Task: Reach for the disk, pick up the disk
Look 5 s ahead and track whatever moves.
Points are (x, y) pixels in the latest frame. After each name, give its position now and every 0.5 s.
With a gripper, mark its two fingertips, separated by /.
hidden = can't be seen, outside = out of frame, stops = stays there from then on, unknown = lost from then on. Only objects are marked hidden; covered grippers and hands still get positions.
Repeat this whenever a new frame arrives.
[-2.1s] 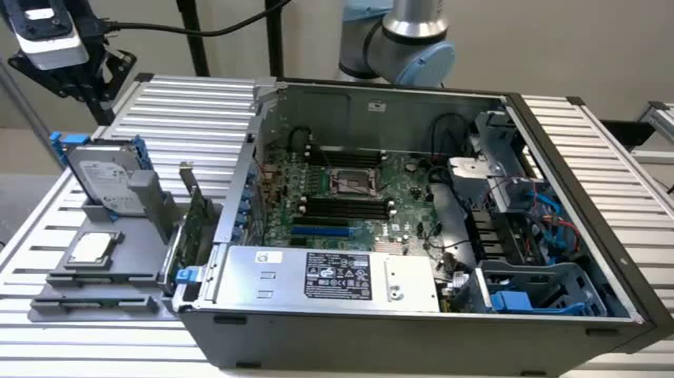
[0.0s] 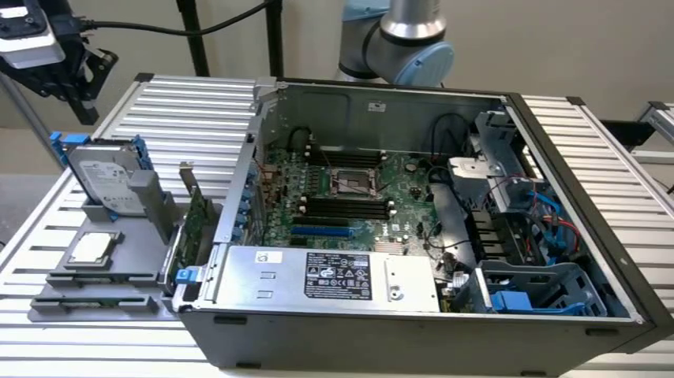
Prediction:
black two-finger gripper: (86, 123)/(94, 121) (71, 123)/(79, 121) (62, 123)/(69, 121) stops

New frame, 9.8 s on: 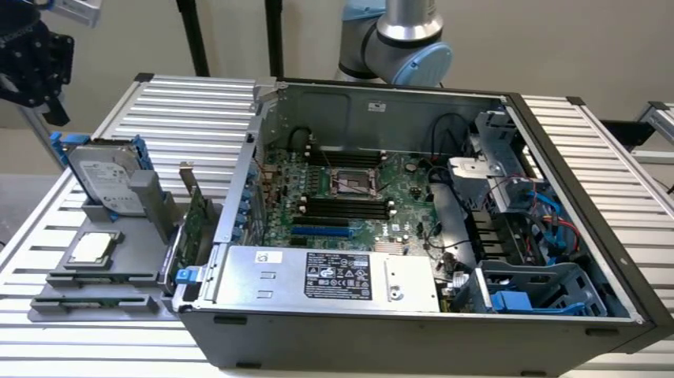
black two-finger gripper: (61, 125)/(66, 122) (61, 125)/(68, 122) (62, 125)/(68, 122) (63, 125)/(69, 121) (63, 125)/(70, 120) (62, 128)/(72, 118) (62, 132)/(75, 118) (63, 137)/(78, 120) (65, 142)/(81, 122) (66, 146)/(84, 123) (68, 151)/(87, 126)

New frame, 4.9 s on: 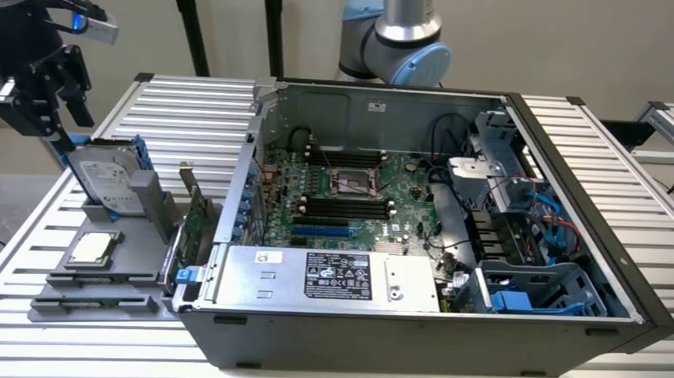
black two-finger gripper: (67, 150)/(86, 125) (70, 155)/(90, 130) (74, 161)/(93, 135) (74, 163)/(94, 138) (76, 165)/(95, 141) (77, 167)/(96, 143) stops

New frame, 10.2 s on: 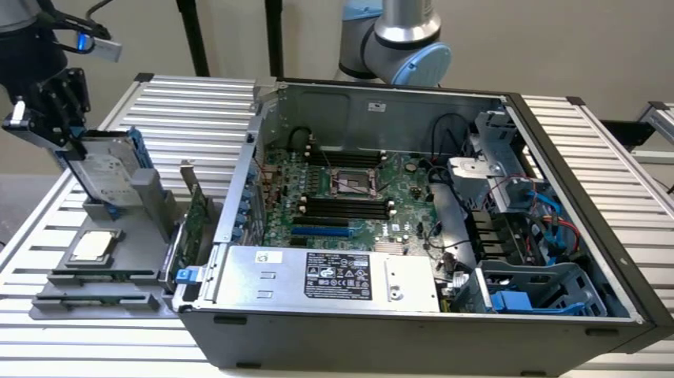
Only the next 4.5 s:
hard disk in blue caddy: (111, 169) (107, 159) (104, 146) (101, 131) (104, 118) (107, 105) (110, 92) (125, 83) (141, 74) (157, 65)
black two-finger gripper: (78, 160)/(86, 146) (72, 147)/(80, 134) (66, 132)/(74, 119) (60, 117)/(68, 104) (63, 102)/(71, 90) (66, 87)/(73, 75) (68, 72)/(76, 61) (85, 62)/(92, 50) (102, 51)/(107, 40) (119, 41)/(123, 29)

